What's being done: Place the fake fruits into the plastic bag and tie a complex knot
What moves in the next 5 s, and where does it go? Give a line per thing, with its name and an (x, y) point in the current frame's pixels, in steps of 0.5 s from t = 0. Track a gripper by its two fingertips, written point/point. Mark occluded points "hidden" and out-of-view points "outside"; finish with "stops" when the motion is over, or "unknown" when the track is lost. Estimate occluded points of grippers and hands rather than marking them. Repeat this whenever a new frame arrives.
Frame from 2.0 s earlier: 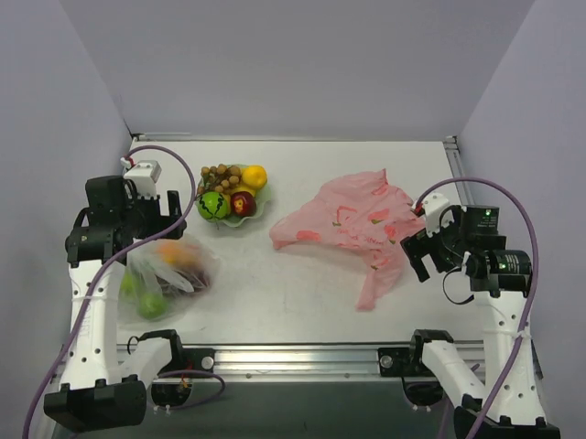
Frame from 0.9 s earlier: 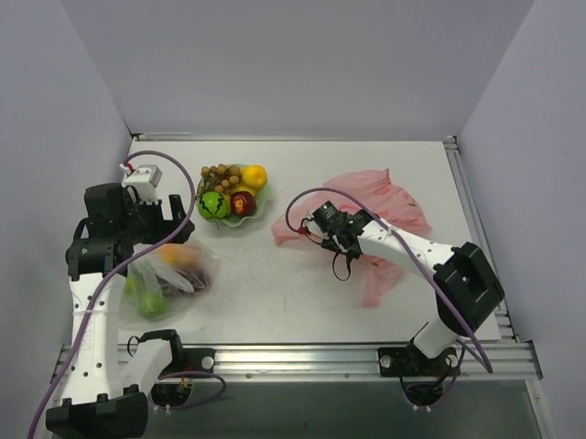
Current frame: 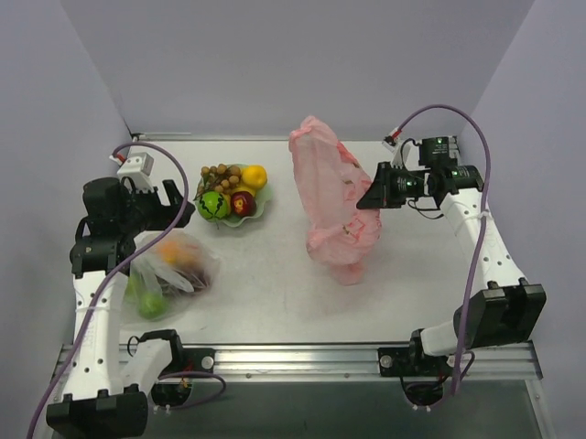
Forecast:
pink plastic bag: (333, 201) (330, 221) (321, 224) (318, 224) (319, 222) (320, 221) (317, 218) (315, 219) (310, 218) (311, 221) (314, 228)
brown longan bunch: (219, 178) (219, 178) (219, 178) (219, 173) (220, 164) (225, 137) (271, 138) (319, 187) (297, 201) (294, 210) (303, 221)
robot's left gripper: (165, 207)/(193, 206) (166, 192)/(189, 190) (183, 187)/(200, 184) (197, 190)/(209, 187) (207, 178)/(207, 178) (206, 141)/(206, 141) (234, 137)/(234, 137) (293, 182)/(293, 182) (281, 211)/(281, 212) (305, 197)/(305, 197) (296, 206)/(311, 217)
robot's right gripper: (357, 206)/(358, 206) (350, 225)/(351, 225) (338, 232)/(339, 231) (338, 228)/(339, 227) (339, 227)/(340, 227) (340, 227)/(342, 226) (338, 223)/(339, 222) (333, 224)/(334, 225) (335, 223)/(336, 223) (330, 232)/(331, 232) (332, 235)/(334, 235)

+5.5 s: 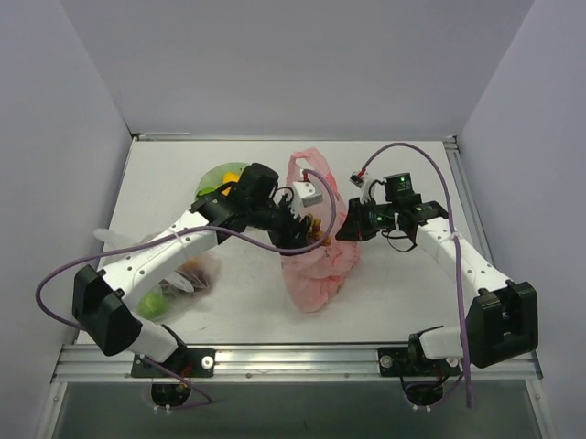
small green watermelon: (210, 202) (210, 202) (210, 202) (210, 202) (212, 202) (213, 202) (276, 204) (311, 206) (306, 208) stops
robot's left gripper: (303, 235)/(311, 252) (291, 297)/(292, 302) (252, 202)/(271, 228) (200, 200)/(230, 203) (195, 202)/(225, 201) (199, 202)/(225, 200) (247, 191)/(272, 198) (304, 206)/(325, 219) (291, 187)/(313, 205) (232, 190)/(260, 197) (225, 197)/(253, 199)

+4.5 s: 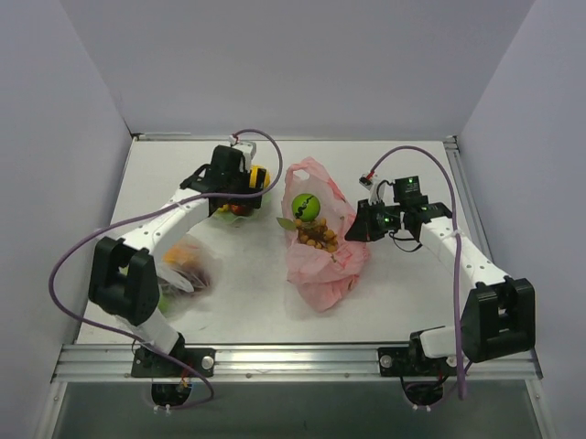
pink plastic bag: (323, 238) (323, 238) (323, 238) (323, 238) (328, 239) (329, 239) (329, 239) (329, 239) (329, 239) (330, 239) (337, 238)
brown longan bunch: (315, 235) (315, 235) (315, 235) (315, 235) (318, 234) (319, 234) (319, 234) (319, 234) (319, 234) (320, 234) (327, 233)
dark red apple: (242, 204) (242, 204) (242, 201) (273, 192) (331, 235) (335, 241) (334, 241) (334, 241) (334, 241) (334, 241) (344, 241)
yellow pear: (255, 177) (255, 177) (255, 177) (255, 177) (255, 177) (257, 179) (257, 179) (259, 179) (257, 179) (282, 195) (295, 177)
robot's left gripper: (231, 194)/(259, 200) (225, 198)/(253, 200) (231, 199)/(252, 199) (253, 181)/(273, 185) (319, 233)/(338, 249) (257, 168)/(283, 176) (245, 165)/(273, 166) (245, 176)/(271, 175) (244, 177)/(267, 177) (288, 172)/(308, 180) (274, 175)/(297, 181)
robot's right gripper: (346, 237)/(348, 237) (347, 238)/(348, 238) (347, 239)/(348, 239) (347, 238)/(348, 238) (351, 236)/(353, 236) (352, 236)/(354, 236) (353, 238)/(354, 237) (353, 238)/(355, 238) (353, 238)/(355, 238) (352, 238)/(353, 237) (362, 235)/(363, 235)

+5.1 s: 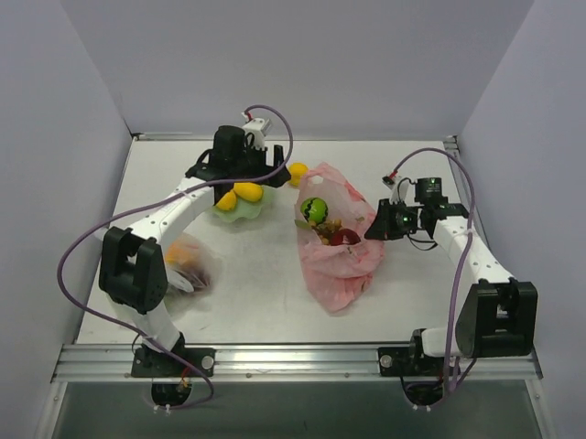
pink plastic bag: (338, 238) (352, 238) (358, 238) (359, 238) (361, 238) (363, 237) (365, 237) (367, 237) (369, 238) (367, 241) (357, 244)
brown longan bunch: (328, 232) (344, 230) (351, 230) (353, 230) (356, 230) (358, 230) (359, 230) hidden hidden hidden (346, 230)
small green watermelon: (314, 210) (333, 208) (342, 209) (345, 209) (347, 208) (349, 208) (352, 208) hidden hidden hidden (346, 209)
dark red apple: (345, 241) (359, 241) (365, 242) (367, 242) (368, 241) (370, 241) (371, 241) (372, 241) (372, 241) hidden (363, 248)
yellow pear: (297, 175) (310, 156) (312, 147) (310, 148) (314, 153) (312, 160) (310, 167) (341, 187) (386, 220) (374, 218) (367, 225)
robot's left gripper: (268, 171)/(292, 177) (286, 148)/(310, 154) (300, 142)/(323, 146) (288, 141)/(312, 143) (300, 154)/(321, 158) (305, 160)/(324, 165) (299, 168)/(316, 172) (331, 165)/(346, 170) (375, 215)/(390, 221) (355, 214)/(375, 225) (323, 170)/(342, 186)
robot's right gripper: (366, 236)/(367, 236) (382, 237)/(383, 238) (385, 239)/(386, 239) (386, 240)/(388, 240) (389, 237)/(391, 237) (392, 236)/(393, 237) (391, 236)/(392, 237) (391, 236)/(392, 236) (397, 236)/(398, 236) (400, 235)/(402, 235) (376, 246)/(377, 245)

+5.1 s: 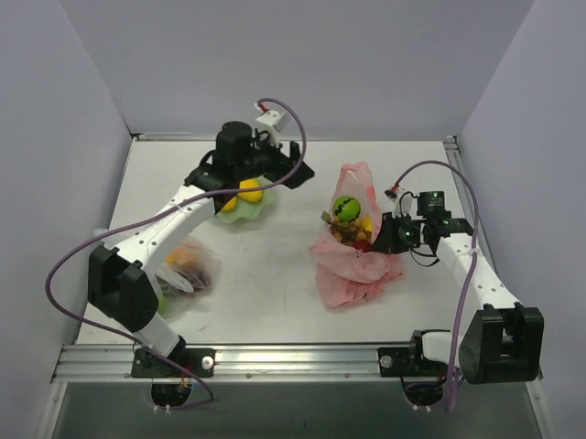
orange-yellow lemon: (224, 198) (224, 198) (224, 198) (254, 191) (304, 180) (358, 208) (372, 221) stops
robot's left gripper: (291, 162)/(314, 173) (214, 188)/(244, 189) (212, 196)/(239, 196) (212, 199)/(233, 197) (272, 166)/(294, 170) (357, 211)/(374, 218) (354, 213)/(376, 223) (254, 147)/(280, 159) (249, 175)/(254, 201) (256, 177)/(253, 202) (251, 183)/(247, 206)

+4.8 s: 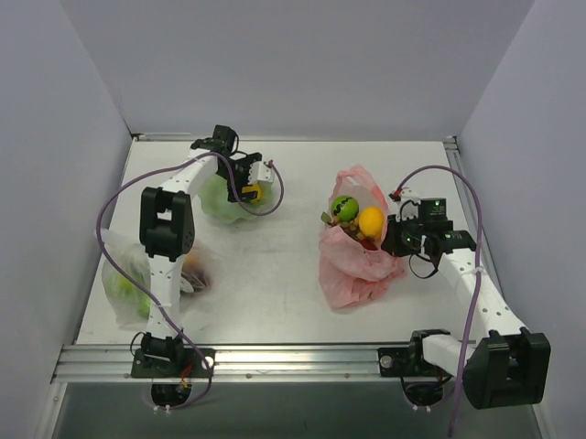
pink plastic bag: (359, 243) (359, 243) (359, 243) (359, 245) (360, 249) (359, 251) (359, 251) (359, 251) (357, 252) (354, 265) (353, 266)
brown longan bunch: (352, 230) (352, 230) (352, 230) (351, 232) (350, 237) (350, 240) (350, 241) (350, 241) (351, 238) (328, 249) (328, 251)
small green watermelon: (344, 209) (344, 209) (344, 209) (343, 209) (342, 209) (341, 211) (341, 211) (341, 211) (346, 213) (330, 233) (328, 236)
orange-yellow lemon: (371, 221) (371, 221) (371, 221) (370, 223) (368, 226) (368, 229) (368, 230) (368, 230) (368, 236) (359, 247) (356, 248)
yellow mango: (248, 190) (250, 187) (315, 176) (348, 205) (349, 252) (337, 268) (337, 269) (336, 269) (333, 259) (335, 302) (336, 308)
robot's left gripper: (253, 178)/(250, 203) (249, 186)/(247, 205) (301, 153)/(306, 175) (357, 210)/(366, 220) (347, 258)/(360, 265) (345, 215)/(354, 236) (302, 255)/(305, 283) (313, 264)/(312, 279) (314, 243)/(314, 243) (305, 250)/(305, 250) (303, 257)/(303, 257)
robot's right gripper: (383, 246)/(385, 246) (383, 247)/(385, 246) (382, 245)/(384, 245) (381, 242)/(382, 242) (380, 242)/(382, 242) (381, 246)/(383, 246) (381, 248)/(382, 247) (381, 249)/(383, 248) (377, 253)/(378, 253) (375, 254)/(401, 245) (347, 203)/(371, 185)

